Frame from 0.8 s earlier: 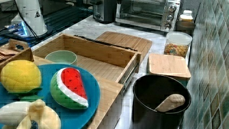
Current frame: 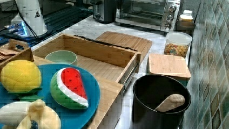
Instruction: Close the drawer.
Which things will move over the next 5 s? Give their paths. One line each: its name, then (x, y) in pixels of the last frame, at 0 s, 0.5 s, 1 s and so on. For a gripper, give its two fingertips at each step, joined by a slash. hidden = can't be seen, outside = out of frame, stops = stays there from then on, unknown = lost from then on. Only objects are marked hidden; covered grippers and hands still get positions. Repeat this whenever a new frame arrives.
wooden drawer with black handle: (88, 61) (88, 61) (88, 61) (88, 61) (88, 61) (88, 61) (87, 62) (86, 64) (84, 65) (71, 76) (59, 87)
light green bowl: (61, 60) (61, 60) (61, 60) (61, 60) (61, 60) (61, 60) (60, 60) (58, 61) (57, 63) hidden hidden
black robot gripper: outside outside (118, 10)/(120, 9) (117, 25)/(119, 24) (115, 34)/(117, 33) (112, 41)/(114, 40) (110, 46)/(112, 45) (108, 48)/(109, 47) (106, 50)/(107, 48) (96, 60)/(98, 58) (87, 69)/(89, 68)

